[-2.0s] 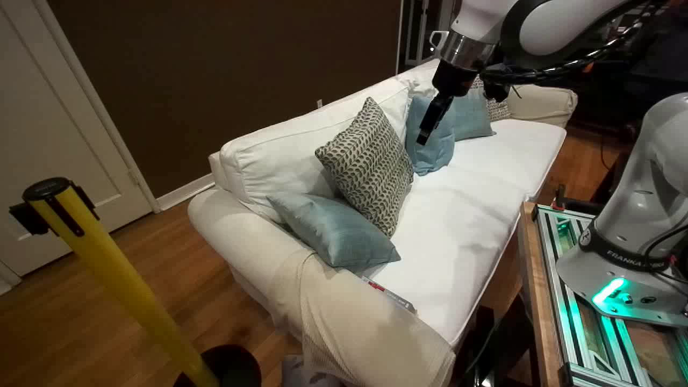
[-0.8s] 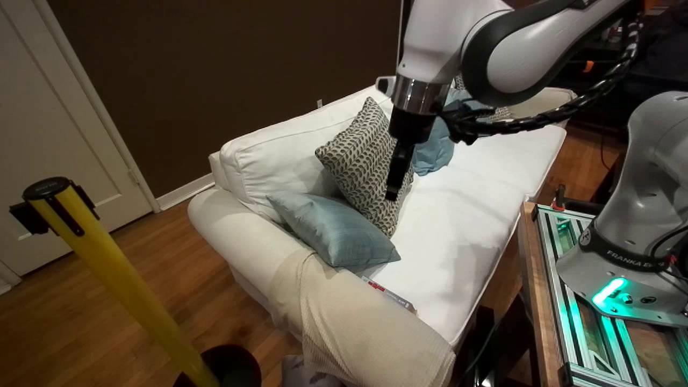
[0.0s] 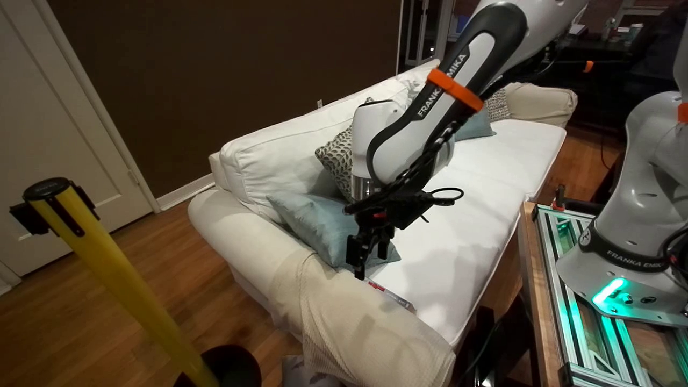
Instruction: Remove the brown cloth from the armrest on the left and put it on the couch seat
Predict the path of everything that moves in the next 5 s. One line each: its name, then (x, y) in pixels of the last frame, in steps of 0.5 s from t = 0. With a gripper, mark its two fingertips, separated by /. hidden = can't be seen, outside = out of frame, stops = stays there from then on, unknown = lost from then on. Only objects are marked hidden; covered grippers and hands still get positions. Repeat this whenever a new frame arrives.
gripper: (382, 258)/(362, 277) (378, 261)/(358, 281) (383, 286)/(365, 314) (393, 299)/(376, 326) (384, 308)/(371, 328) (378, 315)/(370, 327) (373, 321)/(372, 322) (374, 324)/(373, 325) (374, 325)/(374, 326) (398, 370)/(399, 371) (402, 373)/(403, 375)

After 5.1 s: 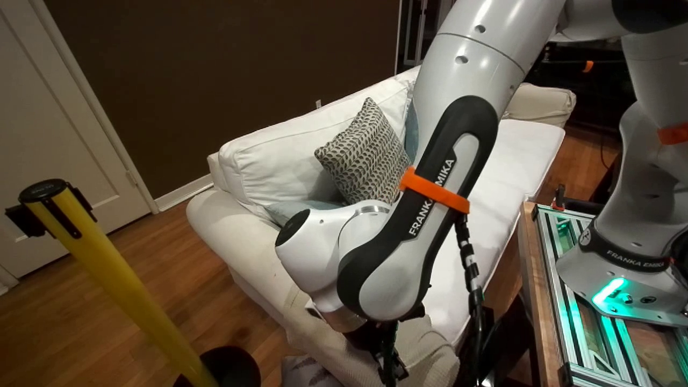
light brown cloth: (365, 333) (373, 338) (381, 343) (402, 330) (410, 316) (411, 300) (416, 278) (427, 236) (438, 194) (448, 180) (445, 180)
gripper: (402, 371)/(403, 373) (409, 359)/(410, 361) (434, 345)/(435, 347) (443, 284)/(443, 286) (447, 243)/(446, 244) (446, 243)/(445, 245) (428, 173)/(427, 174) (450, 126)/(449, 126) (464, 106)/(463, 106) stops

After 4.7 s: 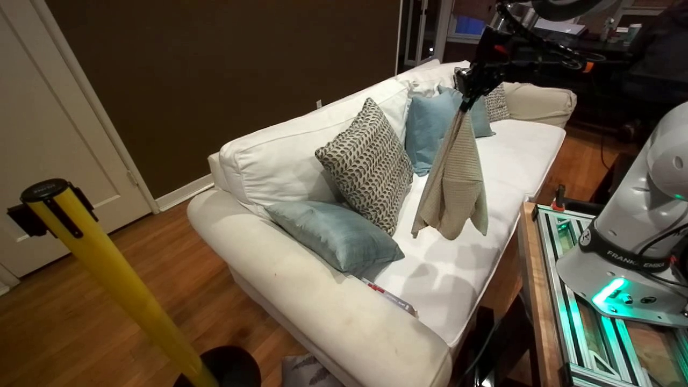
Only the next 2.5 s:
light brown cloth: (451, 187) (440, 175) (441, 176) (424, 181) (431, 191) (429, 209)
gripper: (465, 110)/(463, 110) (458, 110)/(457, 110) (448, 117)/(447, 117) (442, 123)/(441, 123) (443, 121)/(437, 123) (443, 117)/(425, 122)

